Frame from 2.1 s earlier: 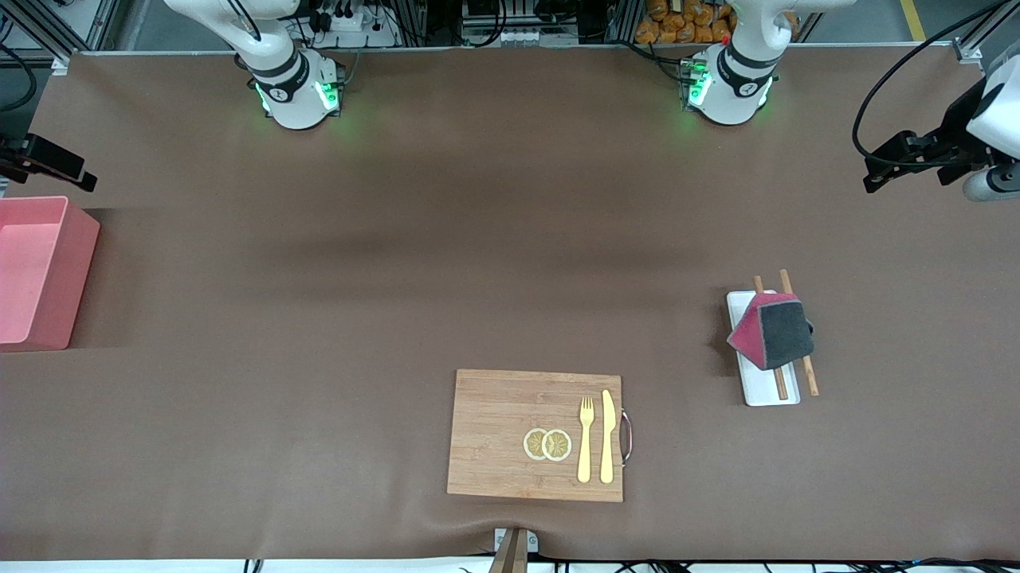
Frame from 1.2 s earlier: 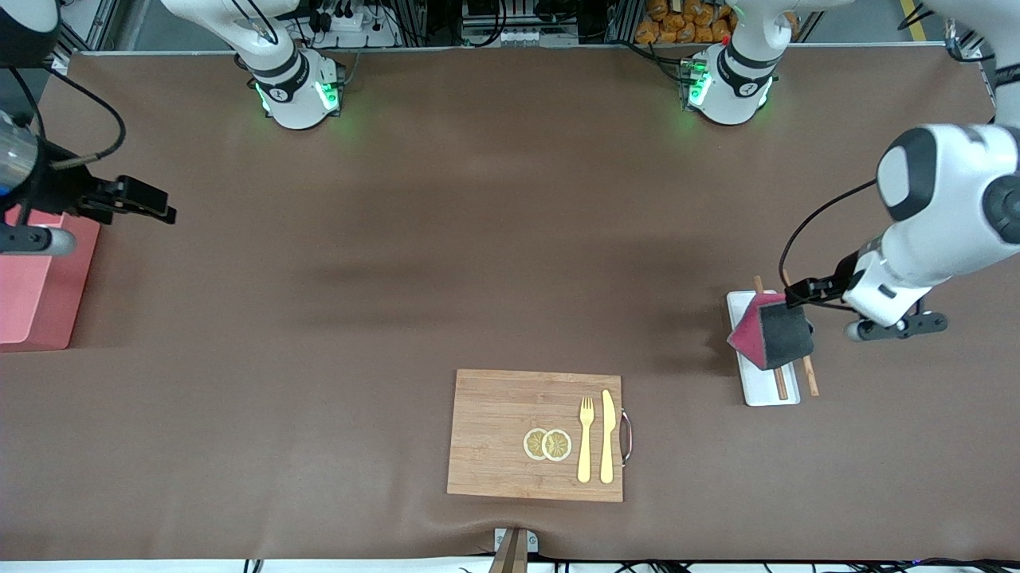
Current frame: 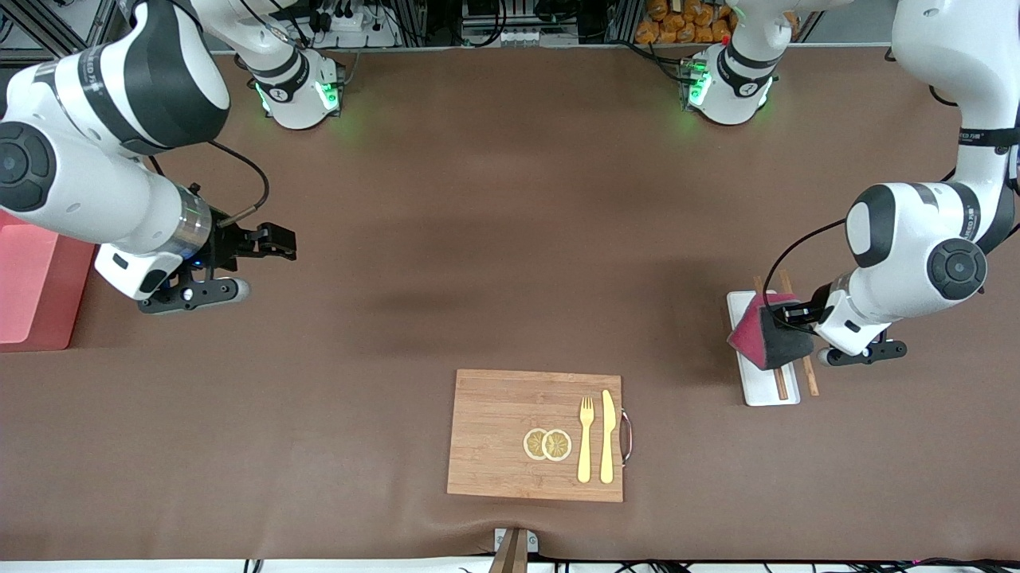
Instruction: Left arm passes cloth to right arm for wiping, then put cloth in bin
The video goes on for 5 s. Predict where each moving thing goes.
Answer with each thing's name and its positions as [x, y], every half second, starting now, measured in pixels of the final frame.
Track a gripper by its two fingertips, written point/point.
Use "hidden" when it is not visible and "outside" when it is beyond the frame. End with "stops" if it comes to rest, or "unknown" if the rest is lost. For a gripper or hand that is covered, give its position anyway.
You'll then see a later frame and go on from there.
pink and grey cloth: [773, 329] [773, 329] [773, 330] [767, 329] [755, 325] [725, 317] [569, 308] [466, 328] [439, 325] stops
robot's left gripper: [778, 322]/[808, 318] [780, 322]/[806, 318] [786, 322]/[801, 320] [795, 322]/[798, 321] [796, 323]/[799, 322] [732, 305]/[735, 305] [571, 292]/[573, 291] [467, 311]/[469, 311] [436, 309]/[438, 308] [424, 308]/[426, 307] [423, 309]/[425, 308]
robot's right gripper: [237, 264]/[291, 254] [236, 264]/[290, 254] [245, 261]/[298, 253] [256, 256]/[309, 251] [262, 254]/[315, 250] [277, 246]/[327, 249] [305, 265]/[350, 274] [367, 301]/[406, 324] [375, 309]/[404, 339] [379, 313]/[408, 337] [405, 311]/[420, 321]

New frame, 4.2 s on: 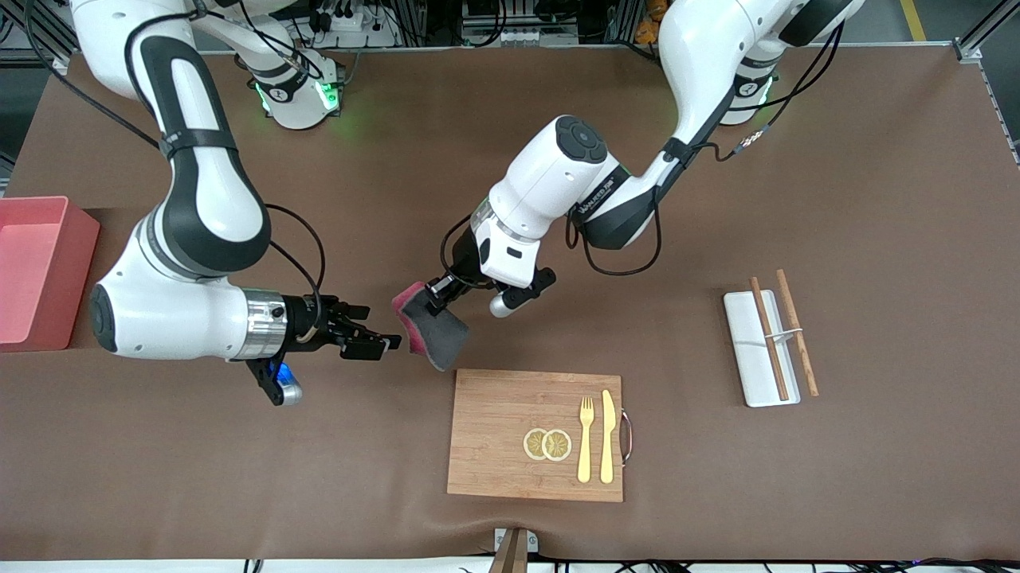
pink and grey cloth: [430, 325] [432, 324] [433, 323] [432, 327] [397, 332] [350, 337] [286, 339] [192, 332] [129, 314] [77, 299] [181, 315]
robot's left gripper: [430, 310]/[432, 309] [424, 309]/[425, 308] [423, 309]/[425, 308] [424, 316]/[428, 313] [473, 334]/[500, 307] [608, 310]/[652, 282] [731, 293]/[781, 269] [813, 258]/[875, 244] [852, 233]/[918, 226] [854, 228]/[921, 221] [859, 228]/[926, 220]
robot's right gripper: [369, 314]/[398, 341] [384, 311]/[413, 334] [414, 311]/[422, 316] [417, 314]/[418, 314] [390, 321]/[391, 322] [322, 331]/[323, 331] [242, 347]/[242, 347] [140, 332]/[141, 332] [36, 309]/[37, 309] [21, 290]/[22, 289] [150, 321]/[151, 321]

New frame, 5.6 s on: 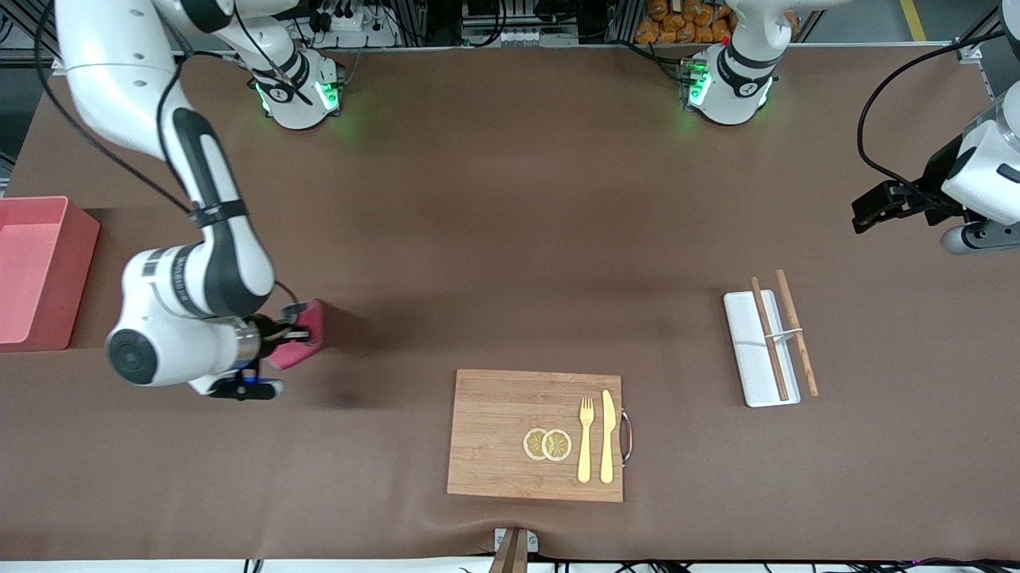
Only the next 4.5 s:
pink and grey cloth: [298, 333] [357, 322] [259, 292] [114, 260] [25, 240] [9, 240] [16, 250] [19, 258] stops
robot's left gripper: [858, 228]/[925, 220] [860, 229]/[927, 220] [857, 232]/[924, 224] [855, 232]/[922, 224] [856, 230]/[924, 222] [856, 226]/[923, 218] [853, 225]/[920, 218] [855, 224]/[923, 217] [868, 212]/[937, 205] [876, 207]/[946, 201]
robot's right gripper: [302, 328]/[303, 328] [317, 313]/[318, 313] [210, 277]/[211, 277] [41, 244]/[42, 244] outside outside outside outside/[12, 268] [44, 242]/[107, 236] [55, 184]/[117, 188]

